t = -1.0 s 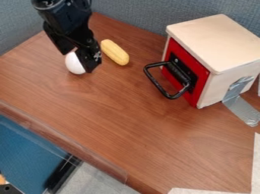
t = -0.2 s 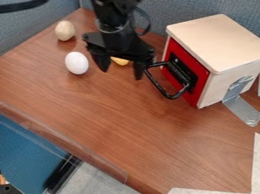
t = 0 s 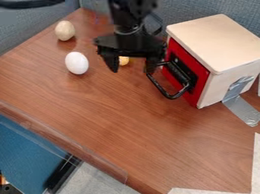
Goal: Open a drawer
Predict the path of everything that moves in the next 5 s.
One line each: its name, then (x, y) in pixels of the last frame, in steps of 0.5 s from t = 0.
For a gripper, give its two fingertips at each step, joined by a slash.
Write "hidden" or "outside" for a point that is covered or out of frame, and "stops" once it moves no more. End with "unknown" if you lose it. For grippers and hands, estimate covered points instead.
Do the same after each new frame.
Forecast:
red-fronted wooden drawer: (211, 64) (211, 64) (211, 64) (211, 64) (211, 64) (205, 66) (198, 68) (185, 72) (176, 75) (167, 78) (162, 79)
black robot gripper: (115, 72)/(149, 75) (118, 76)/(149, 72) (122, 83)/(149, 77) (137, 83)/(163, 75) (138, 90)/(162, 81) (142, 91)/(166, 82) (136, 92)/(160, 83) (119, 96)/(144, 86) (108, 95)/(132, 86) (97, 93)/(121, 84) (91, 92)/(115, 83)

